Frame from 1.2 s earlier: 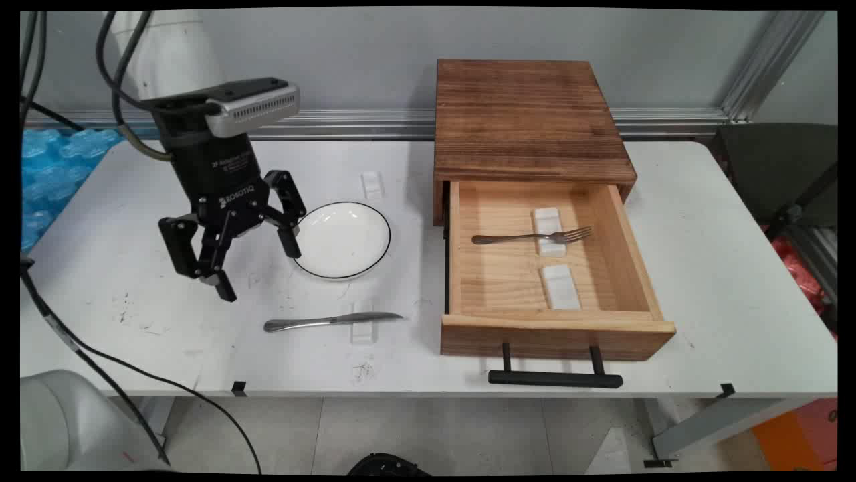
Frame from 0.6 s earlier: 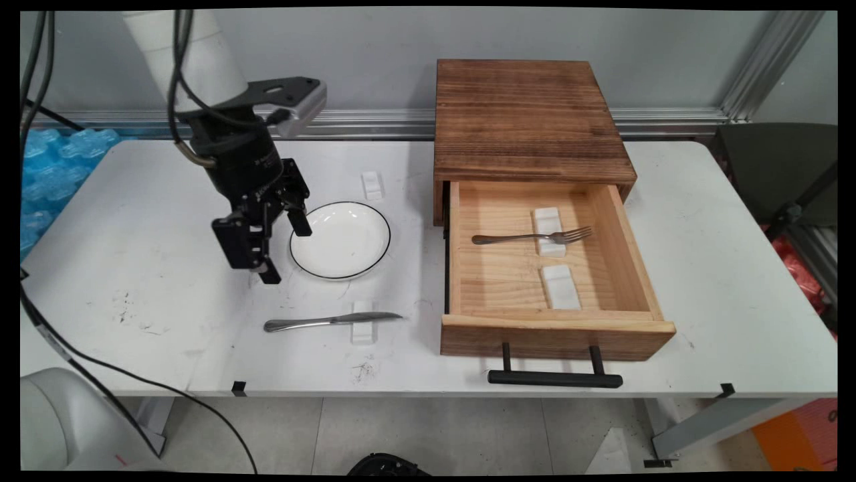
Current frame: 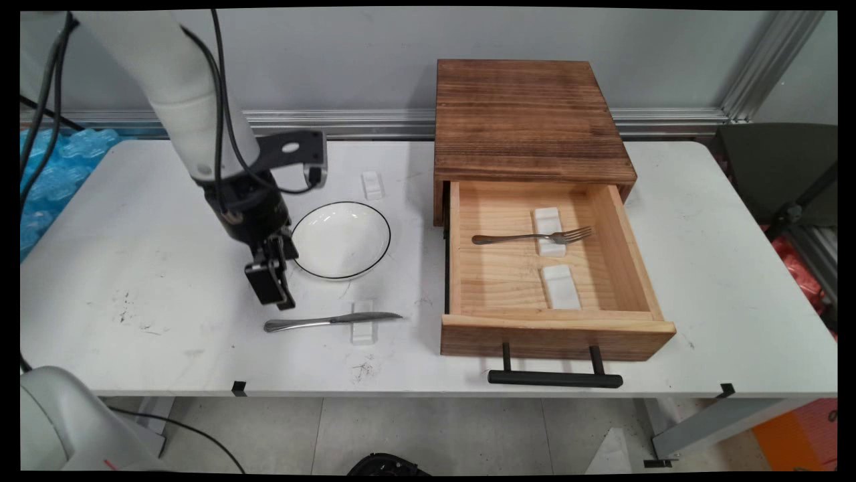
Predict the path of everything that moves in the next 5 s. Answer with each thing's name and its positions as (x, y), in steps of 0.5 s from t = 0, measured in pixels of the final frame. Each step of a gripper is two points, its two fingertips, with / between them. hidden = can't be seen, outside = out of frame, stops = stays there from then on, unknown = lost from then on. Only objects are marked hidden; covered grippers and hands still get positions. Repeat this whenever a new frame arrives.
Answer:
silver table knife: (333, 321) (333, 321) (333, 321) (333, 321) (333, 321) (333, 321) (335, 317) (337, 293) (351, 252) (397, 224) (469, 226)
black two-finger gripper: (286, 307)/(290, 257) (287, 333)/(289, 284) (294, 341)/(296, 292) (302, 344)/(306, 296) (307, 340)/(310, 305) (311, 332)/(311, 316) (314, 324)/(314, 315) (316, 300)/(316, 292) (328, 260)/(328, 252) (373, 234)/(372, 225) (444, 237)/(443, 228)

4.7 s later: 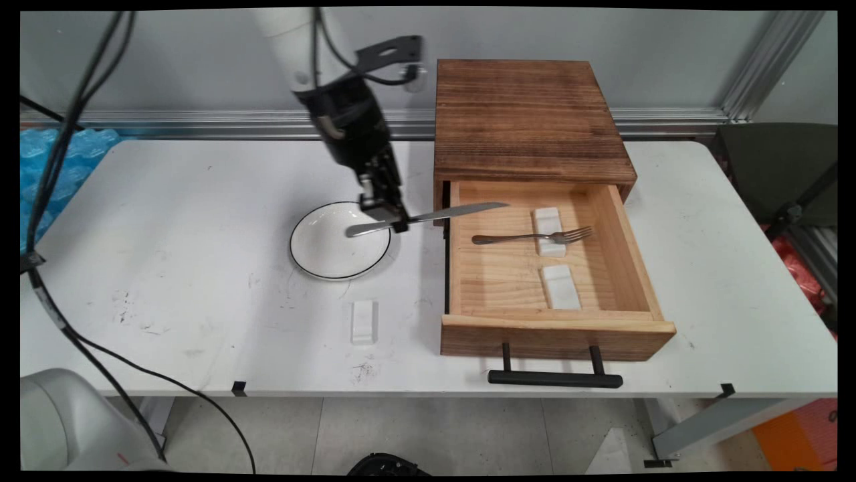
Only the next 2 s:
silver table knife: (425, 218) (508, 233) (554, 259) (552, 285) (543, 286)
black two-finger gripper: (401, 229)/(400, 220) (481, 244)/(480, 235) (529, 269)/(528, 260) (529, 293)/(528, 282) (520, 293)/(520, 282)

